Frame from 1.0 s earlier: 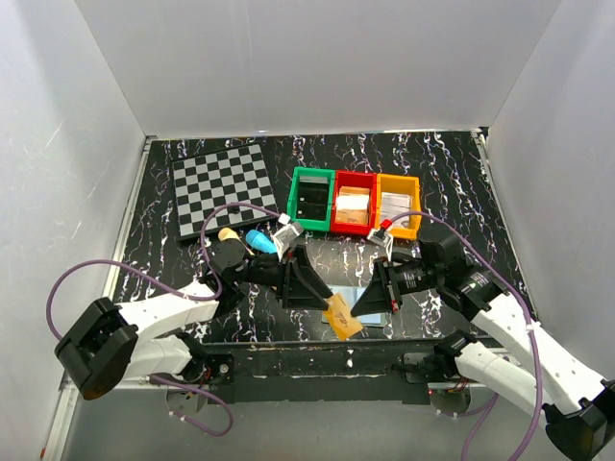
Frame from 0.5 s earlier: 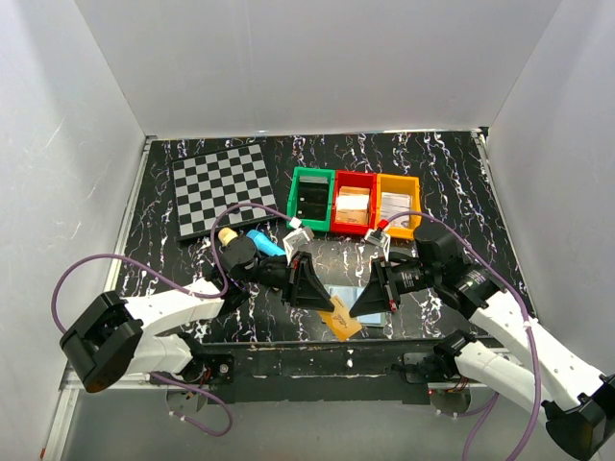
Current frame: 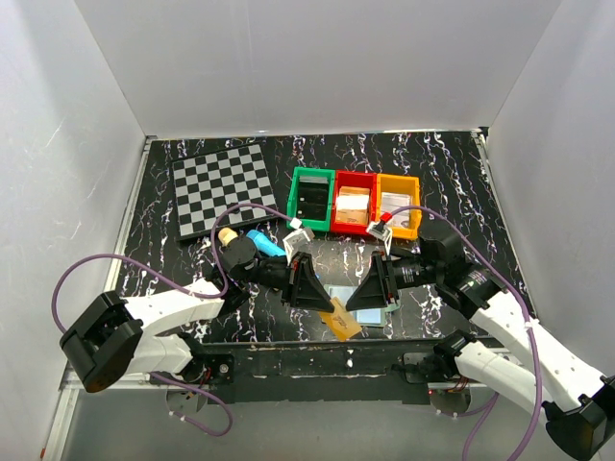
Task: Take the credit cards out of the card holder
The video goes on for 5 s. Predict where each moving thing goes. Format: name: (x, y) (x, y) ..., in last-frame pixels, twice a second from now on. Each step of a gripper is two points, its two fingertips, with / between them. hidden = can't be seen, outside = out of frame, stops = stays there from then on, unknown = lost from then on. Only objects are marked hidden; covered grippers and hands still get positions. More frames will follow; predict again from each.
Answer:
orange credit card: (340, 319) (341, 316) (346, 300) (356, 263) (363, 221) (361, 203) (353, 204) (354, 209) stops
robot's left gripper: (335, 307)/(335, 308) (337, 303)/(337, 305) (337, 302)/(337, 304) (314, 275)/(316, 284) (286, 266)/(289, 270) (282, 270)/(286, 274) (284, 275)/(288, 278) stops
robot's right gripper: (345, 306)/(346, 303) (345, 307)/(347, 304) (347, 307)/(347, 307) (353, 277)/(353, 277) (364, 215)/(364, 215) (361, 199)/(361, 199) (352, 199)/(352, 199) (355, 210)/(355, 210) stops

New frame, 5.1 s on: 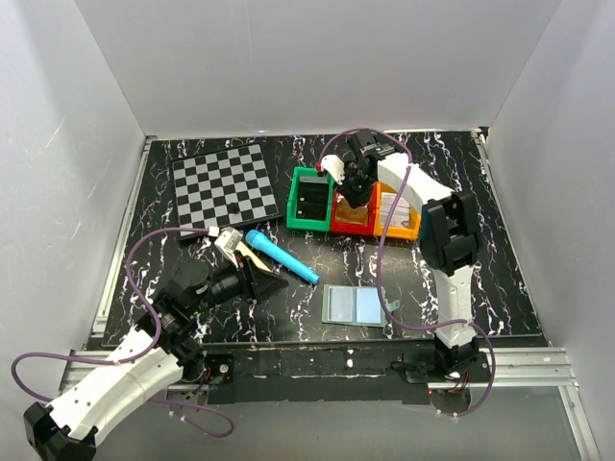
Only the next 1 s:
robot's left gripper: (281, 277)/(288, 280) (281, 277)/(288, 281) (267, 270)/(287, 274)
robot's right gripper: (352, 206)/(352, 206) (352, 204)/(355, 199) (347, 161)/(376, 149)

